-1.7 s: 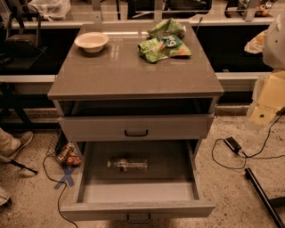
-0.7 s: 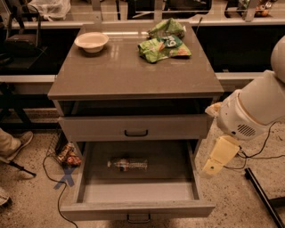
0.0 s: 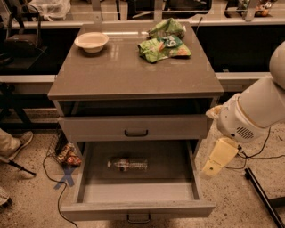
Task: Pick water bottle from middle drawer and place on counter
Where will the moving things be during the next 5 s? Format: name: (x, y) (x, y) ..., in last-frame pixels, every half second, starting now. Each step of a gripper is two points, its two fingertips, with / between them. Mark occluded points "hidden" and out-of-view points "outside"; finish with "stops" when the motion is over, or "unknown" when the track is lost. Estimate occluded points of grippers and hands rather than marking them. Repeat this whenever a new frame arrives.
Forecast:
clear plastic water bottle: (128, 164) (128, 164) (128, 164) (128, 164) (128, 164) (128, 164) (128, 164) (128, 164) (128, 164) (130, 168) (132, 172)
robot gripper with yellow fingers: (206, 114)/(204, 176) (197, 134)/(188, 186) (186, 144)/(175, 190) (175, 148)/(164, 190) (163, 153)/(152, 191) (152, 152)/(140, 188) (143, 151)/(131, 188) (136, 152)/(124, 189) (131, 154)/(120, 190) (133, 159)/(125, 187) (136, 164)/(130, 184)

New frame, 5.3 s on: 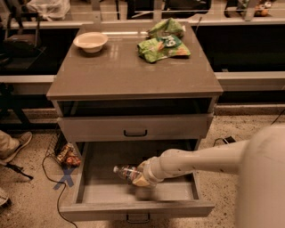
clear plastic water bottle: (134, 174) (134, 175) (137, 175) (150, 160) (168, 136) (185, 105) (185, 104) (190, 81) (182, 61) (170, 58) (161, 63)
robot gripper with yellow fingers: (138, 167)/(133, 182) (136, 167)/(134, 185) (139, 166)/(138, 186) (150, 151)/(149, 171) (167, 126)/(166, 146) (185, 95)/(183, 116) (186, 94)/(183, 115) (191, 70)/(189, 93) (186, 51)/(182, 73) (174, 48)/(169, 67) (164, 54)/(159, 71)

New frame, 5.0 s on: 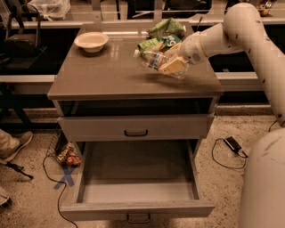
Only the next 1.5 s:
robot gripper with yellow fingers: (164, 54)/(159, 71) (162, 55)/(157, 71) (164, 50)/(158, 77) (167, 46)/(159, 82)

